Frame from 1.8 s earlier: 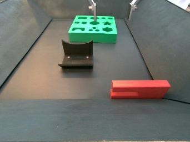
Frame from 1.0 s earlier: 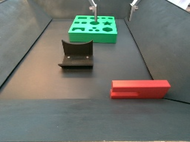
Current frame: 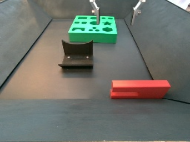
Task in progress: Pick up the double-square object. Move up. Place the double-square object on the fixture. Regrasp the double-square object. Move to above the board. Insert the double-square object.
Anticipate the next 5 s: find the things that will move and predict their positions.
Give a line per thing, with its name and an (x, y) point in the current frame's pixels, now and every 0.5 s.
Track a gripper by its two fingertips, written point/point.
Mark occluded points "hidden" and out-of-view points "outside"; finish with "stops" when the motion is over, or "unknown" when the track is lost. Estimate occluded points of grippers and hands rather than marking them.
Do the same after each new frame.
red double-square block: (140, 89) (140, 89) (140, 89) (140, 89) (140, 89) (139, 88) (139, 88) (138, 87) (138, 84) (137, 81) (136, 78)
gripper: (100, 23)/(129, 24) (103, 31)/(132, 35) (112, 46)/(145, 52) (114, 51)/(141, 63) (121, 65)/(146, 81) (118, 69)/(139, 86) (117, 74)/(134, 92) (114, 73)/(128, 90) (116, 78)/(127, 95) (117, 78)/(122, 95) (118, 81)/(120, 89)

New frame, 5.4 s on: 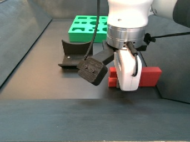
red double-square block: (134, 77) (137, 71) (139, 64) (143, 51) (148, 36) (141, 21) (117, 12) (102, 9) (89, 8) (76, 9) (76, 12)
gripper: (117, 79)/(119, 87) (117, 76)/(120, 84) (119, 67)/(122, 75) (121, 57)/(123, 65) (124, 43)/(127, 51) (118, 29)/(123, 35) (100, 20)/(106, 24) (87, 18)/(96, 21) (77, 17)/(87, 19) (69, 18)/(81, 20) (69, 18)/(82, 18)

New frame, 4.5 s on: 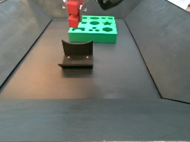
red double-square block: (76, 9) (76, 12) (77, 21) (77, 31) (77, 35) (77, 40) (77, 42) stops
gripper: (69, 18)/(81, 20) (69, 18)/(82, 18) (71, 28)/(83, 28) (73, 45)/(83, 45) (72, 56)/(81, 56) (65, 54)/(87, 54) (62, 39)/(86, 40) (59, 24)/(84, 24) outside outside outside

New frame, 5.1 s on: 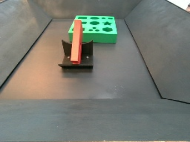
red double-square block: (77, 42) (77, 42) (77, 42) (77, 42) (77, 42) (77, 42) (78, 36) (78, 21) (77, 7) (76, 1) (89, 0)
gripper: outside outside outside outside (65, 16)/(88, 14) (66, 31)/(88, 30) (73, 30)/(83, 30) (72, 15)/(82, 15) outside outside outside

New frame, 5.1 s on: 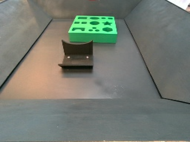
red double-square block: (92, 0) hidden hidden hidden hidden (90, 0) (92, 0) (92, 0) (90, 0) (85, 0) (82, 2)

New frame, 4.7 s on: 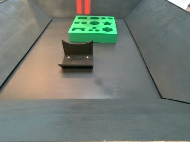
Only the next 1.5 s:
red double-square block: (83, 0) (81, 3) (80, 7) (83, 12)
gripper: outside outside outside (86, 6)/(86, 8)

